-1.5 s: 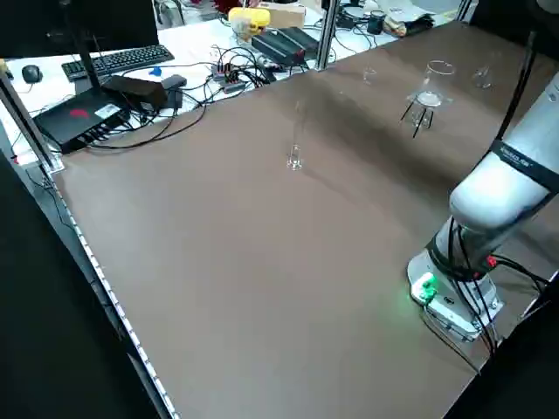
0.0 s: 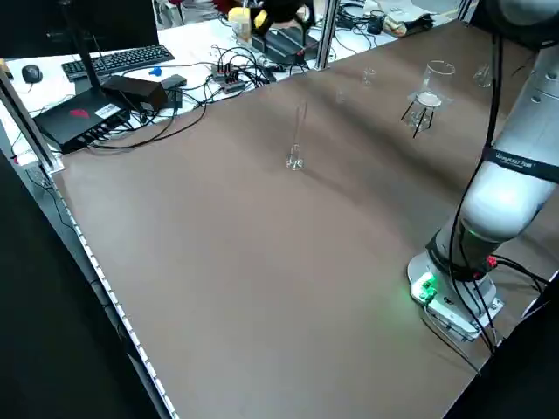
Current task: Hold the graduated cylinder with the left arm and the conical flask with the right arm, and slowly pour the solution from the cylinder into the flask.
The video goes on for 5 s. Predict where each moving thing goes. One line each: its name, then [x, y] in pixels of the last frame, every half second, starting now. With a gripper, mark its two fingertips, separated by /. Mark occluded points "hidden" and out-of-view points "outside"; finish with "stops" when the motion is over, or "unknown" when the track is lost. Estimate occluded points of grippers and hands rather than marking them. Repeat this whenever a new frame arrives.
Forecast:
left gripper: [261, 42]/[305, 41] [246, 70]/[282, 79] [231, 98]/[260, 116] [248, 123]/[274, 143] [268, 127]/[293, 146] [285, 122]/[310, 140] [288, 124]/[309, 138] [292, 127]/[307, 136] [294, 128]/[306, 135] stops
right gripper: outside outside outside [492, 33]/[519, 40] [491, 38]/[517, 45] [491, 46]/[514, 51] [489, 50]/[512, 55] [488, 54]/[510, 59] [488, 56]/[509, 61] stops

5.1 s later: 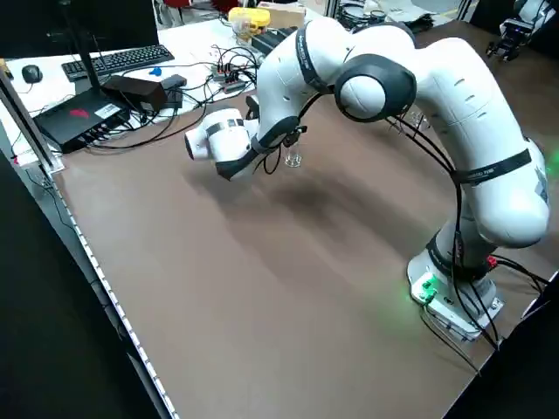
glass graduated cylinder: [297, 132] [306, 110] [316, 89] [330, 71] [354, 63] [378, 55] [393, 53] [399, 56] [404, 60] [407, 61] [409, 63]
glass conical flask: [486, 72] hidden hidden hidden hidden hidden hidden hidden hidden hidden [485, 18]
left gripper: [294, 124]/[306, 130] [305, 99]/[317, 105] [315, 75]/[327, 80] [330, 56]/[342, 62] [355, 50]/[365, 56] [379, 44]/[388, 51] [394, 43]/[403, 51] [402, 48]/[409, 56] [410, 52]/[416, 60] [412, 54]/[417, 63] [414, 56]/[418, 65]
right gripper: [488, 55]/[505, 60] [489, 47]/[503, 52] [489, 39]/[501, 43] [489, 33]/[500, 38] outside outside outside outside outside outside outside

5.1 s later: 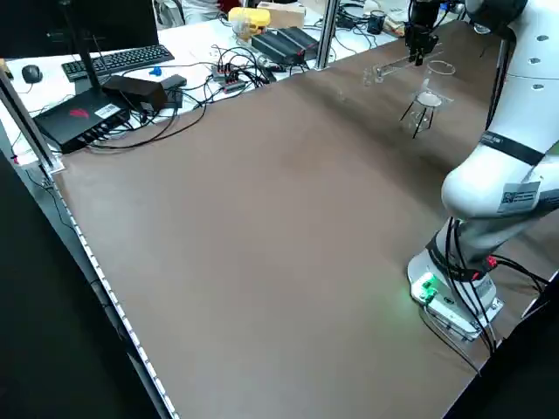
glass graduated cylinder: [409, 63] [410, 64] [411, 63] [412, 62] [412, 61] [413, 61] [415, 60] [416, 55] [417, 51] [410, 48] [388, 47]
left gripper: [414, 57]/[418, 65] [414, 58]/[418, 67] [414, 58]/[419, 67] [415, 58]/[419, 67] [415, 58]/[419, 67] [416, 59]/[420, 68] [418, 59]/[422, 68] [419, 55]/[423, 64] [420, 51]/[423, 60] [413, 46]/[417, 56] [391, 42]/[397, 51]

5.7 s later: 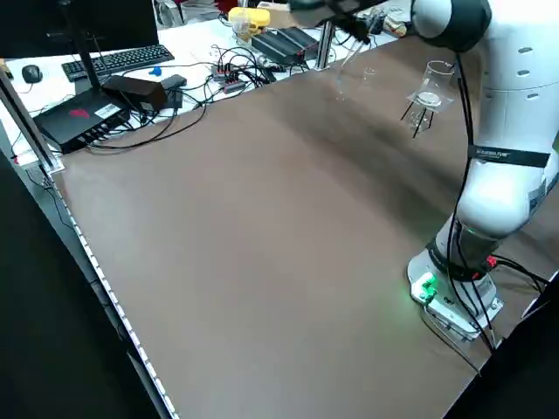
glass graduated cylinder: [355, 46] [321, 85] [310, 104] [309, 113] [310, 118] stops
glass conical flask: hidden hidden hidden [480, 33] [477, 34] [473, 36] hidden hidden hidden hidden [460, 45]
left gripper: [358, 35]/[368, 43] [323, 70]/[336, 77] [310, 90]/[323, 96] [308, 101]/[320, 107] [307, 106]/[320, 112] [301, 104]/[319, 117] [284, 98]/[308, 116] [263, 91]/[287, 112] [268, 81]/[297, 92] [276, 71]/[310, 72] [284, 59]/[321, 54]
right gripper: outside [466, 23]/[476, 25] [463, 27]/[474, 30] [460, 34]/[471, 37] [457, 37]/[468, 40] [454, 38]/[465, 42] [452, 39]/[463, 44] [451, 41]/[461, 46] [450, 42]/[460, 47] stops

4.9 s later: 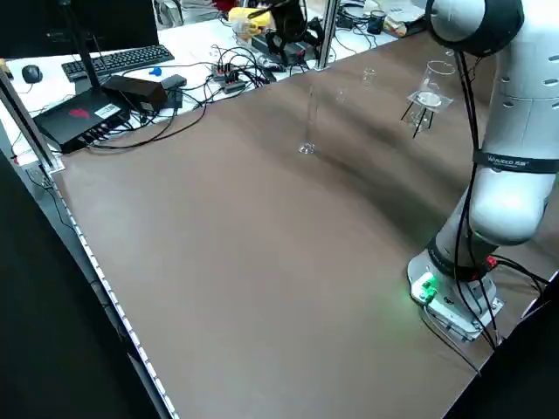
glass conical flask: [459, 45] [461, 44] [462, 42] [463, 36] [463, 29] [466, 21] [468, 14] [472, 14] [479, 30] [480, 44] [481, 58]
left gripper: [281, 63]/[319, 57] [292, 49]/[329, 46] [303, 36]/[338, 35] [306, 34]/[340, 33] [309, 31]/[342, 30] [316, 25]/[347, 23] [322, 18]/[351, 15] [326, 14]/[354, 10] stops
right gripper: [449, 43]/[459, 50] [448, 44]/[457, 51] [447, 44]/[456, 53] [447, 38]/[456, 47] [447, 32]/[457, 41] outside outside outside [477, 10]/[488, 13] [479, 26]/[490, 29] [482, 41]/[493, 44]

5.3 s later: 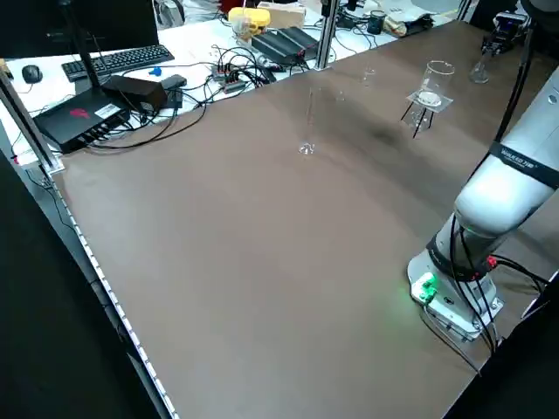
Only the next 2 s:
right gripper: [483, 51]/[494, 55] [480, 50]/[500, 54] [479, 44]/[506, 49] [482, 31]/[509, 37] outside

